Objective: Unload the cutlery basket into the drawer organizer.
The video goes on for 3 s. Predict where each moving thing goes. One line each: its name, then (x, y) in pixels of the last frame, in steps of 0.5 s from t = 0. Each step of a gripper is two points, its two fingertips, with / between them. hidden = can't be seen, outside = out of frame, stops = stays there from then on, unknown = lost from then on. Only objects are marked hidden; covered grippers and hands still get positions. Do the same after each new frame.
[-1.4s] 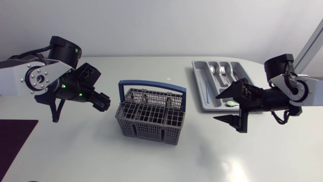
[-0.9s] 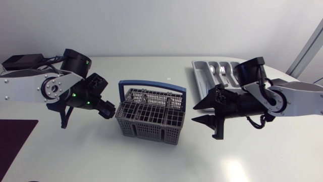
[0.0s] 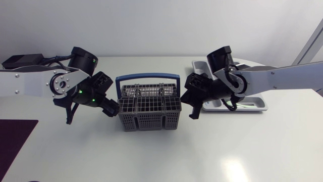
robot's left gripper: (104, 101)/(120, 113) (102, 97)/(118, 108) (91, 96)/(108, 106) (71, 83)/(92, 94) (54, 84)/(79, 94) (49, 90)/(76, 99) (44, 101)/(72, 107)
robot's right gripper: (179, 102)/(179, 100) (177, 101)/(177, 99) (185, 107)/(193, 90) (217, 88)/(235, 71) (254, 80)/(284, 67) (269, 90)/(304, 81) (266, 100)/(300, 95)

